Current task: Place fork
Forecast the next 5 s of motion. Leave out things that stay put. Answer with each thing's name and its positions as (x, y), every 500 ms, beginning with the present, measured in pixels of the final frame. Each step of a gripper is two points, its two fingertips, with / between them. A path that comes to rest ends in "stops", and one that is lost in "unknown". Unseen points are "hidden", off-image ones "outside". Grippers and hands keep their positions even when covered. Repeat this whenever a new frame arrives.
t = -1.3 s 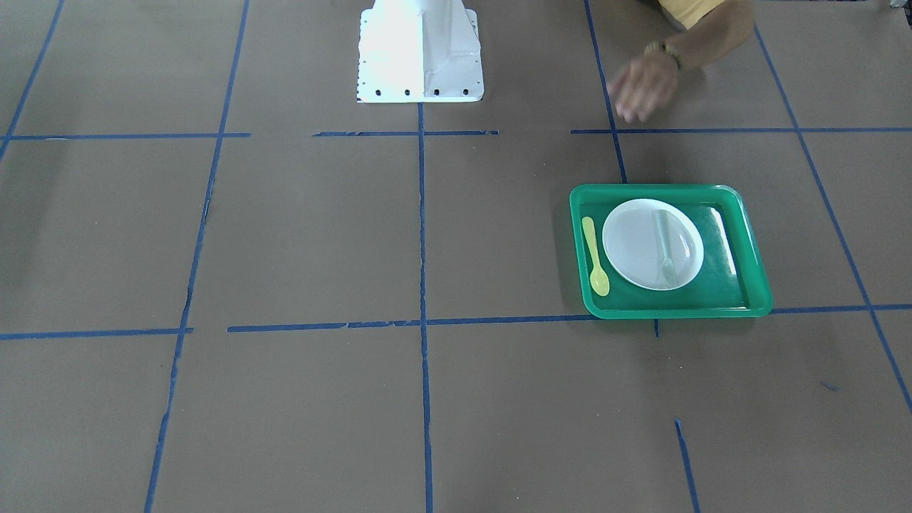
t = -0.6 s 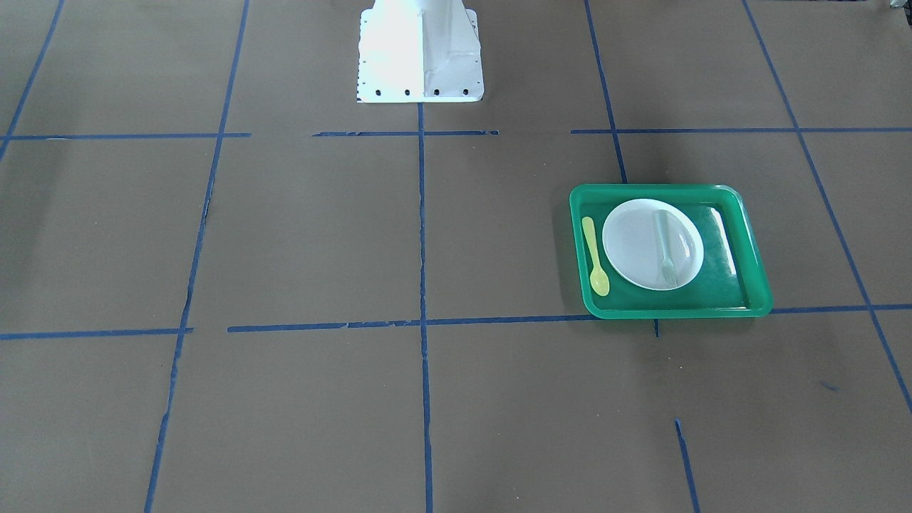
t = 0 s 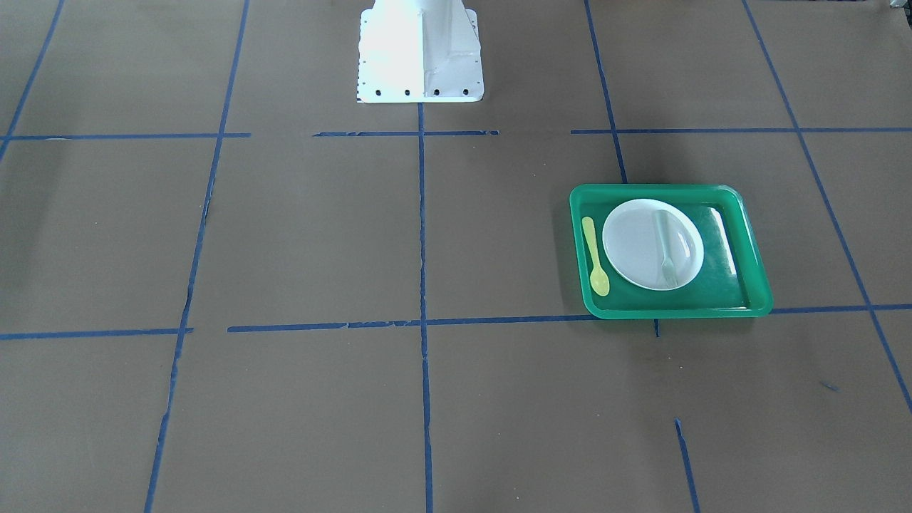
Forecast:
pale green plastic fork: (664, 247) (664, 247) (664, 247) (664, 247) (664, 247) (664, 247) (665, 247) (668, 248) (679, 248) (707, 251) (729, 254)
robot's left gripper: outside (840, 237)/(793, 229) (736, 251)/(695, 244) (695, 251)/(659, 244) (684, 254)/(650, 247) (673, 254)/(646, 248) (664, 252)/(657, 250) (665, 250)/(657, 248) (704, 251)/(696, 250) (727, 256)/(719, 256) (727, 258)/(719, 258)

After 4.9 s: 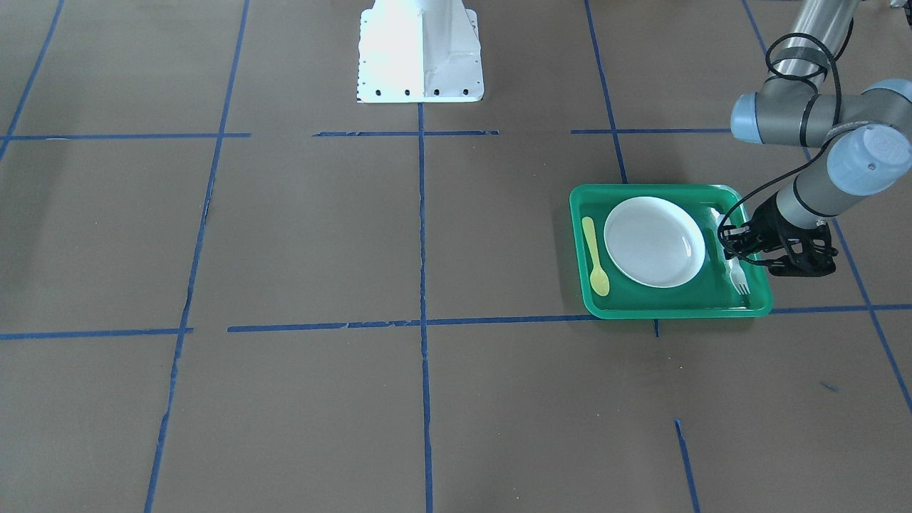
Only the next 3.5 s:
robot's left gripper: (727, 258)/(719, 258) (730, 257)/(714, 256) (764, 259)/(741, 257) outside/(879, 245) outside outside stops

